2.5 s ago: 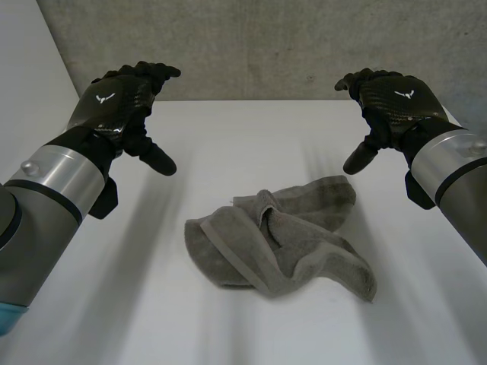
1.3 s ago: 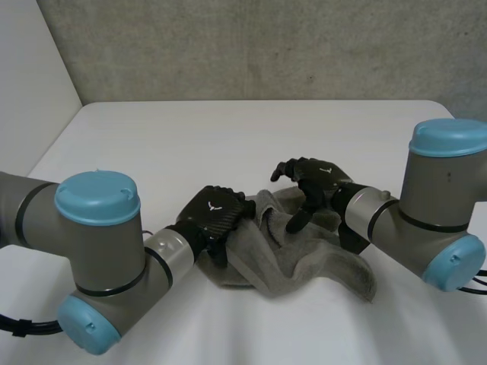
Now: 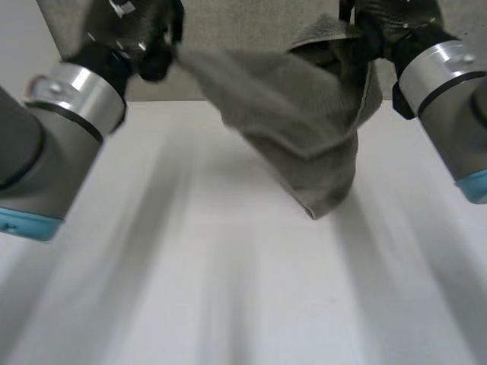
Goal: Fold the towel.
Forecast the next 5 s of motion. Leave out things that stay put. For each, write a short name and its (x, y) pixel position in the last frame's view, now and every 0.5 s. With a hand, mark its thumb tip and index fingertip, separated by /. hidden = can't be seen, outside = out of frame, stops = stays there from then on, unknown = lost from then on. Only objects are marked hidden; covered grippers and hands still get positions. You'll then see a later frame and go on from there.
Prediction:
grey towel: (297, 108) (275, 230) (236, 224) (211, 219) (206, 216) (202, 213) (201, 211) (201, 210) (220, 132) (237, 194) (245, 198)
left robot hand: (164, 68)/(177, 42) (168, 218)/(180, 205) (146, 188)/(157, 154) (129, 201)/(141, 145) (142, 268)/(154, 203) (169, 276)/(175, 230) (168, 242)/(171, 214) (171, 243)/(175, 215) (164, 118)/(169, 93) (161, 222)/(164, 199) (162, 230)/(172, 208)
right robot hand: (358, 55)/(344, 23) (342, 252)/(320, 228) (293, 241)/(266, 184) (257, 217)/(222, 152) (238, 209)/(198, 168) (230, 216)/(197, 188) (234, 184)/(207, 154) (232, 165)/(210, 136) (267, 94)/(253, 65) (280, 230)/(259, 207) (315, 212)/(285, 154)

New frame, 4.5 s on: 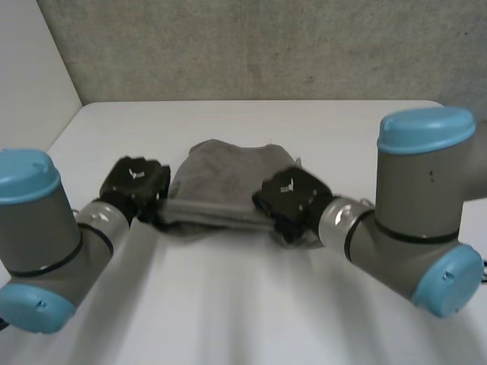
grey towel: (237, 194) (245, 198) (245, 198) (245, 198) (247, 197) (253, 198) (260, 207) (215, 30) (245, 173) (248, 181) (248, 182)
left robot hand: (161, 222)/(164, 199) (162, 230)/(172, 208) (167, 237)/(176, 216) (169, 230)/(180, 206) (175, 234)/(187, 200) (169, 219)/(178, 200) (148, 175)/(159, 160) outside (145, 188)/(154, 172) (141, 204)/(154, 178) (141, 208)/(154, 181)
right robot hand: (280, 230)/(259, 207) (315, 212)/(285, 154) (298, 197)/(253, 172) (316, 208)/(288, 186) (329, 210)/(315, 191) (344, 184)/(330, 168) (361, 170)/(342, 154) outside (330, 198)/(308, 169) (343, 203)/(308, 150) (331, 221)/(287, 180)

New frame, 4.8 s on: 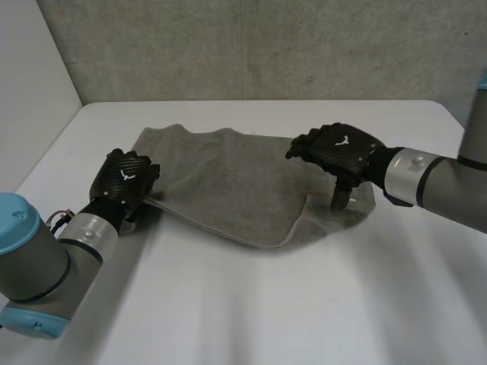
grey towel: (248, 182) (248, 182) (248, 182) (246, 180) (245, 181) (245, 186) (245, 186) (245, 184) (254, 180) (260, 152) (259, 109)
left robot hand: (142, 208)/(154, 180) (140, 208)/(154, 181) (139, 208)/(152, 180) (141, 209)/(153, 182) (142, 215)/(156, 179) (149, 229)/(173, 173) (171, 240)/(200, 178) (175, 228)/(195, 174) (160, 212)/(173, 173) outside outside
right robot hand: (336, 208)/(288, 156) (323, 240)/(286, 215) (320, 235)/(293, 220) (346, 220)/(325, 201) (362, 216)/(345, 195) (367, 219)/(353, 198) (373, 212)/(362, 192) (373, 212)/(362, 192) (387, 201)/(379, 184) outside outside

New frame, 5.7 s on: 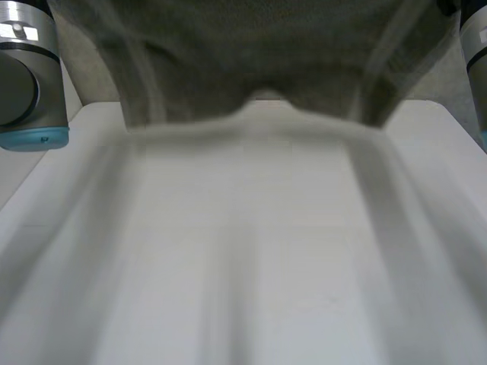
grey towel: (257, 49) (254, 159) (260, 178) (261, 185) (265, 196) (268, 206) (272, 212) (275, 194) (278, 177) (278, 186) (279, 185)
left robot hand: outside (122, 174)/(128, 154) (118, 191)/(124, 169) (115, 197)/(122, 174) (106, 211)/(117, 187) (96, 225)/(113, 199) (94, 228)/(114, 202) (124, 188)/(138, 163) (154, 149)/(163, 125) (151, 168)/(168, 112) (138, 188)/(152, 121)
right robot hand: outside (381, 175)/(362, 150) (384, 211)/(359, 181) (383, 227)/(356, 197) (406, 238)/(380, 212) (429, 249)/(403, 228) (443, 248)/(420, 230) (423, 198)/(406, 178) (402, 149)/(392, 125) (401, 167)/(385, 120) (407, 205)/(392, 174)

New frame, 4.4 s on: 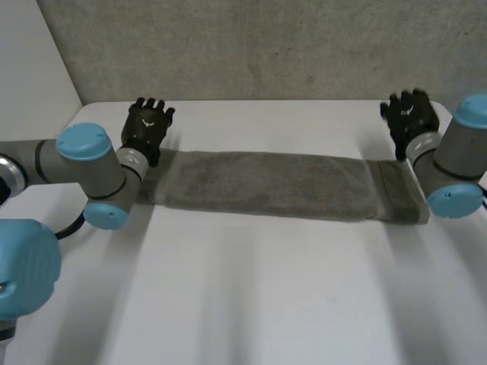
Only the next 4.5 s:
grey towel: (278, 186) (278, 186) (283, 182) (316, 190) (277, 192) (268, 193) (259, 194) (246, 194) (246, 196) (248, 198)
left robot hand: (154, 163)/(172, 110) (139, 185)/(152, 118) (136, 201)/(149, 133) (134, 200)/(146, 130) (140, 196)/(154, 124) (181, 203)/(199, 135) (183, 198)/(201, 128) (174, 189)/(189, 115) (198, 205)/(213, 138) (218, 218)/(232, 157)
right robot hand: (400, 157)/(384, 107) (405, 205)/(390, 172) (415, 205)/(404, 183) (440, 148)/(426, 125) (270, 203)/(246, 177) (316, 219)/(290, 182) (288, 223)/(261, 188) (226, 229)/(196, 200) (246, 230)/(221, 188) (271, 230)/(250, 177)

